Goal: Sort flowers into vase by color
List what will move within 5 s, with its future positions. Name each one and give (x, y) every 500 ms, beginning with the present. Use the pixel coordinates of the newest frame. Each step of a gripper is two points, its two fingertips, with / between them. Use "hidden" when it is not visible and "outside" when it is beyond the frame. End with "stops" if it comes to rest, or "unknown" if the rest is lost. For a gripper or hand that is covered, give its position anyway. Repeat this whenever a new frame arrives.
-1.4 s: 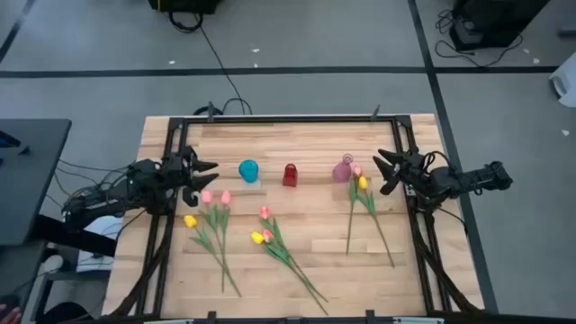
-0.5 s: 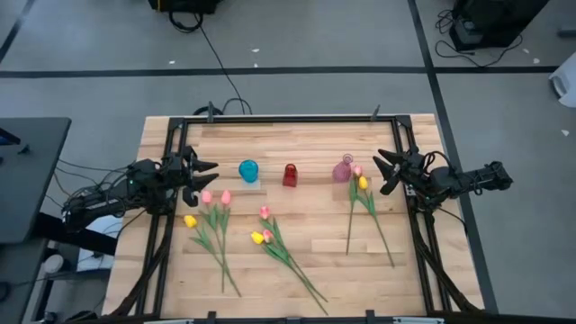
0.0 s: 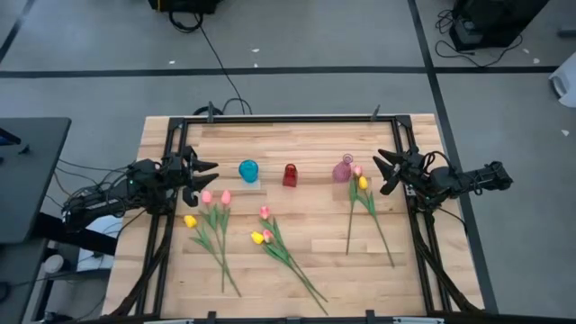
yellow tulip: (373, 214) (373, 214) (373, 214) (373, 214) (373, 214) (373, 214) (373, 214) (373, 214) (373, 214) (376, 212) (373, 197)
robot's left gripper: (218, 166)/(219, 175) (218, 166)/(219, 175) (217, 165)/(218, 174) (205, 155)/(204, 165) (204, 154)/(204, 164) (229, 153)/(230, 161) (240, 151)/(243, 159) stops
robot's right gripper: (373, 157)/(378, 150) (373, 157)/(378, 150) (373, 157)/(378, 150) (375, 154)/(381, 147) (386, 144)/(389, 138) (354, 166)/(358, 159) (356, 200)/(362, 194) (376, 221)/(383, 215) (374, 222)/(380, 217) (376, 221)/(377, 221) (379, 213)/(379, 213)

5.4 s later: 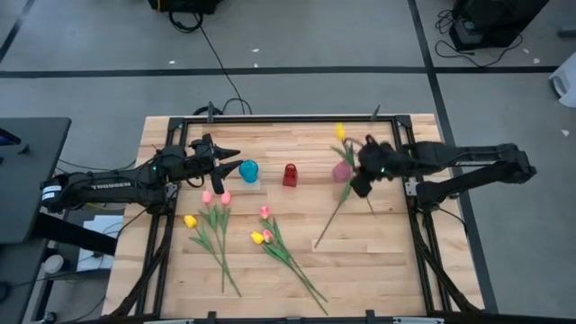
yellow tulip: (353, 163) (334, 147) (316, 130) (335, 120) (350, 122) (350, 133) (353, 153) (349, 162) stops
robot's left gripper: (240, 152)/(243, 161) (240, 152)/(243, 161) (241, 154)/(243, 163) (241, 155)/(243, 164) (241, 155)/(243, 164) (241, 155)/(243, 164) (241, 155)/(243, 164) (242, 156)/(243, 165) (243, 165)/(243, 175) (247, 164)/(246, 174) (251, 169)/(251, 179)
robot's right gripper: (353, 170)/(353, 170) (349, 124)/(350, 124) (315, 135)/(315, 135) (325, 133)/(325, 132) (350, 129)/(350, 129) (347, 141)/(348, 140) (354, 160)/(360, 153) (352, 183)/(358, 175) (333, 220)/(339, 211) (326, 219)/(331, 209) (309, 251)/(311, 242)

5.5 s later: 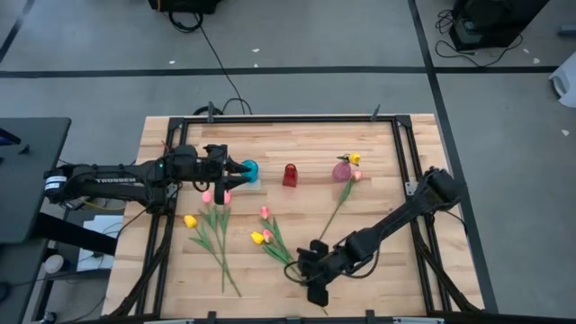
pink tulip: (341, 202) (341, 202) (343, 200) (346, 194) stops
yellow tulip: (286, 262) (287, 258) (290, 252) (295, 243) (298, 238) (298, 238) (299, 239) (298, 241) (329, 214) (357, 169) (371, 141)
pink tulip: (282, 243) (285, 239) (287, 233) (291, 228) stops
pink tulip: (291, 266) (293, 261) (297, 254) (302, 244) (306, 239) stops
robot's right gripper: (301, 285)/(302, 276) (295, 294)/(295, 285) (304, 272)/(306, 263) (306, 252)/(308, 244) (301, 247)/(302, 239) (304, 244)/(305, 236) (308, 240)/(308, 240) (306, 243)/(306, 243) (334, 222)/(335, 222) (363, 177)/(363, 176) (378, 152)/(378, 151)

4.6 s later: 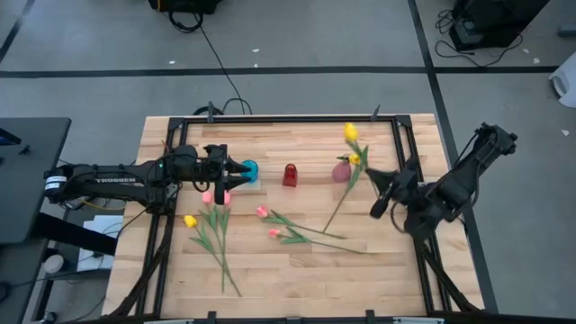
yellow tulip: (363, 159) (373, 137) (372, 103) (368, 88) (360, 100) (353, 111) (350, 116) (344, 132) (345, 147) stops
robot's right gripper: (367, 169)/(367, 169) (376, 152)/(377, 151) (376, 118)/(376, 117) (356, 98)/(357, 98) (353, 109)/(353, 108) (353, 119)/(353, 119) (352, 123)/(352, 123) (344, 138)/(345, 137) (343, 154)/(347, 148) (352, 157)/(358, 151) (360, 173)/(367, 168)

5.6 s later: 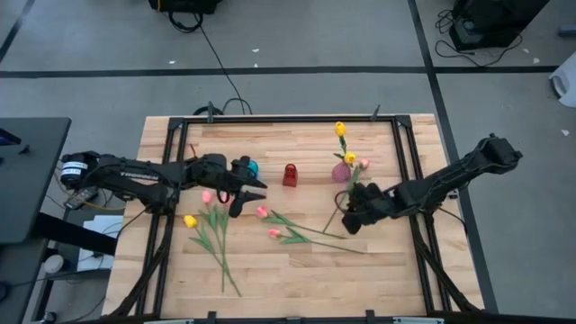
pink tulip: (292, 224) (292, 224) (295, 218) (292, 204) (284, 187) (275, 172) (274, 169) (272, 166) (273, 162) (275, 157) (276, 151)
robot's left gripper: (267, 187)/(266, 196) (266, 181)/(265, 191) (265, 178)/(264, 189) (258, 178)/(257, 189) (261, 189)/(259, 200) (274, 178)/(273, 188) (281, 170)/(280, 181) (280, 162)/(280, 173) (279, 167)/(279, 168) (279, 160)/(279, 160) (280, 147)/(280, 147)
robot's right gripper: (342, 212)/(347, 206) (336, 239)/(339, 233) (342, 243)/(343, 241) (337, 235)/(337, 235) (328, 212)/(328, 212) (309, 199)/(309, 199) (306, 196)/(306, 196) (306, 196)/(306, 195) (306, 197)/(307, 195) (317, 204)/(321, 194) (323, 205)/(328, 196)

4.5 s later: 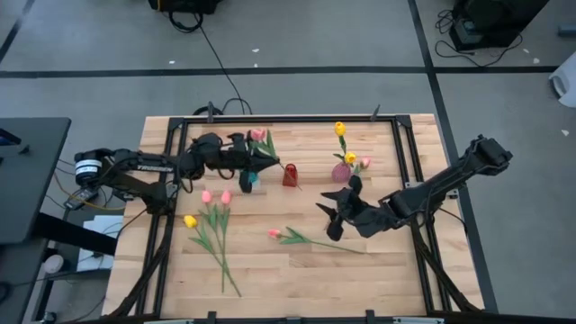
pink tulip: (348, 190) (348, 190) (348, 190) (348, 190) (348, 190) (348, 190) (348, 190) (360, 191) (364, 193) stops
pink tulip: (275, 157) (276, 151) (278, 145) stops
robot's left gripper: (279, 160)/(279, 160) (280, 147)/(280, 147) (280, 144)/(280, 144) (280, 143)/(280, 143) (286, 153)/(286, 156) (276, 154)/(276, 163) (273, 170)/(271, 180) stops
robot's right gripper: (317, 204)/(321, 194) (323, 205)/(328, 196) (323, 205)/(328, 196) (323, 205)/(328, 196) (324, 210)/(328, 201) (323, 219)/(327, 211) (330, 219)/(336, 213) (348, 226)/(354, 220) (375, 220)/(380, 217) (368, 201)/(375, 198) (359, 195)/(368, 192)

